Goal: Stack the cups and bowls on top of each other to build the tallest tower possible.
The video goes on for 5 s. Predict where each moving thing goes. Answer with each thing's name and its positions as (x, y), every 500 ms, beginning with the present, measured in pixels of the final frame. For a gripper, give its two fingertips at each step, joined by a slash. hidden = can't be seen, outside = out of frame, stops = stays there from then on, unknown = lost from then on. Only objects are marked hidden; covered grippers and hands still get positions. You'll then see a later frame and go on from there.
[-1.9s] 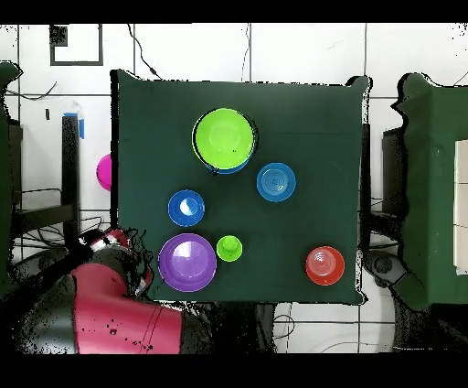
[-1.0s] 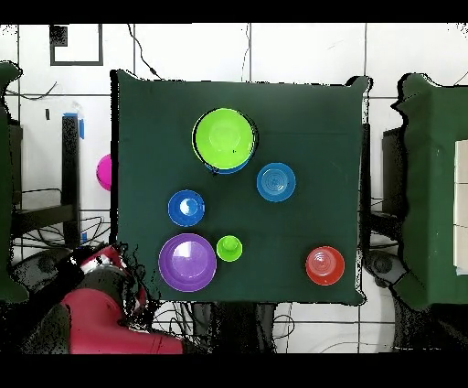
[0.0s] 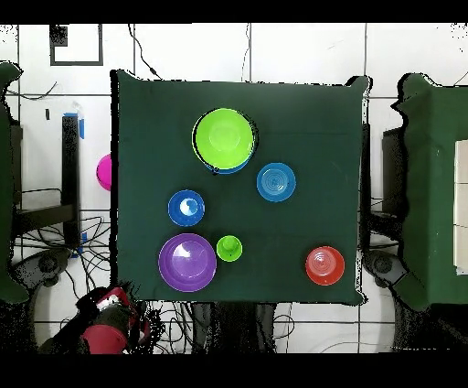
gripper: (133, 284)/(144, 299) (136, 278)/(146, 293) (140, 274)/(149, 288) (148, 278)/(157, 291) (153, 280)/(161, 292) (155, 285)/(162, 297) (154, 297)/(160, 308) (151, 304)/(157, 316) (150, 303)/(156, 314) (152, 299)/(158, 309) (154, 299)/(161, 308)

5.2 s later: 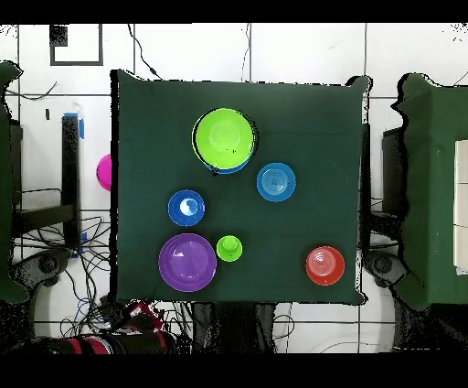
gripper: (153, 299)/(161, 308) (152, 299)/(161, 307) (153, 296)/(163, 303) (153, 292)/(163, 298) (154, 292)/(164, 298) (153, 293)/(164, 299) (152, 301)/(162, 308) (144, 283)/(154, 291) (140, 262)/(151, 271) (137, 253)/(149, 261) (145, 248)/(157, 256)

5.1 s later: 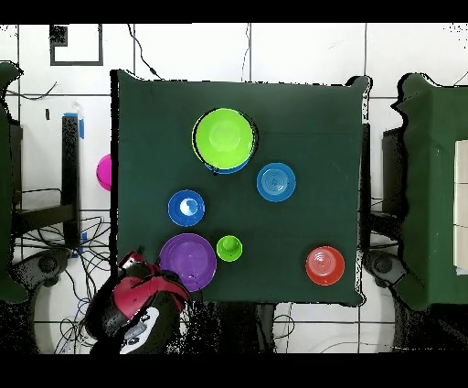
gripper: (146, 248)/(158, 256) (163, 246)/(174, 254) (175, 248)/(186, 256) (178, 247)/(189, 253) (177, 248)/(189, 254) (171, 245)/(183, 251) (166, 239)/(178, 246) (155, 239)/(168, 245) (156, 244)/(168, 250) (165, 247)/(173, 252) (172, 246)/(177, 248)

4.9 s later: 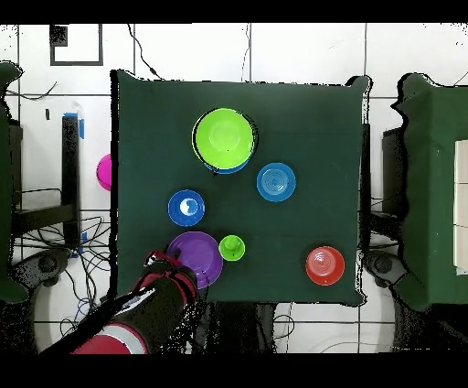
purple bowl: (195, 260) (196, 260) (196, 258) (196, 259) (208, 254) (224, 253) (238, 232) (246, 202) (261, 170) (265, 146) hidden
gripper: (172, 246)/(177, 248) (173, 245)/(177, 248) (175, 246)/(175, 246) (178, 241)/(178, 241) (194, 232)/(194, 232) (208, 231)/(208, 231) (215, 214)/(215, 214) (220, 180)/(220, 180) (233, 147)/(233, 147) (237, 124)/(237, 124) (237, 91)/(237, 91)

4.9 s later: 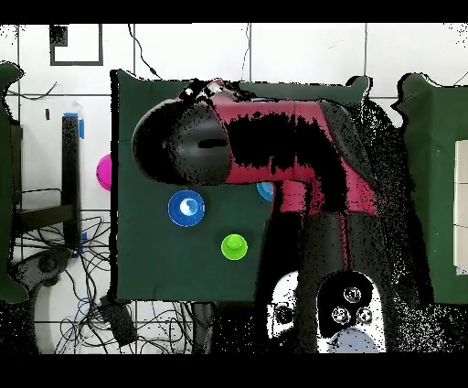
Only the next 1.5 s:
purple bowl: hidden (244, 103) (239, 88) (233, 77)
gripper: (237, 91)/(237, 91) (240, 59)/(240, 59) (236, 31)/(236, 31) (228, 26)/(228, 26)

